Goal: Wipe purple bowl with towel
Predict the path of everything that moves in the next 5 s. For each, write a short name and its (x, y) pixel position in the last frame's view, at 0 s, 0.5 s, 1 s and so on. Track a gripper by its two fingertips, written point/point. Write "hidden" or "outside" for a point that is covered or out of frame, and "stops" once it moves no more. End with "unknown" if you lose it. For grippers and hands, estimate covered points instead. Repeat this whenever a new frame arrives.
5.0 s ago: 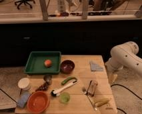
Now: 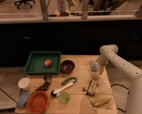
robot's right gripper: (98, 73)/(95, 62) (98, 74)/(94, 62) (99, 75)/(95, 63) (99, 75)/(95, 64) (100, 75)/(95, 64) (100, 75)/(95, 64) (100, 75)/(94, 64) (100, 75)/(94, 64) (100, 76)/(94, 65) (99, 73)/(95, 62) (97, 72)/(94, 64)

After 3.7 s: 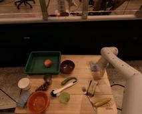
gray folded towel: (96, 67) (96, 67) (96, 67) (95, 67) (94, 67) (94, 66) (93, 66) (92, 66) (91, 65) (90, 65) (89, 65)
robot's right gripper: (100, 76)/(94, 65) (100, 75)/(95, 64) (98, 73)/(94, 62) (96, 70)/(95, 66) (96, 68)/(96, 67) (97, 68)/(96, 68) (97, 68)/(97, 68) (101, 68)/(101, 68) (104, 67)/(103, 67) (102, 66)/(102, 65) (100, 65)/(99, 64)

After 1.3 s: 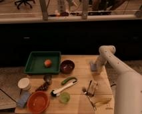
gray folded towel: (96, 67) (95, 67) (94, 66) (93, 66) (92, 66) (91, 65) (90, 65) (90, 65) (89, 64) (88, 64) (87, 64)
robot's right gripper: (97, 72)/(94, 64) (96, 68)/(96, 67) (96, 68)/(96, 68) (97, 69)/(97, 68) (98, 69)/(98, 68) (102, 68)/(102, 67) (103, 67)/(103, 66) (102, 65)/(102, 64) (98, 64)/(98, 63) (93, 63)/(92, 62) (88, 63)/(88, 62)

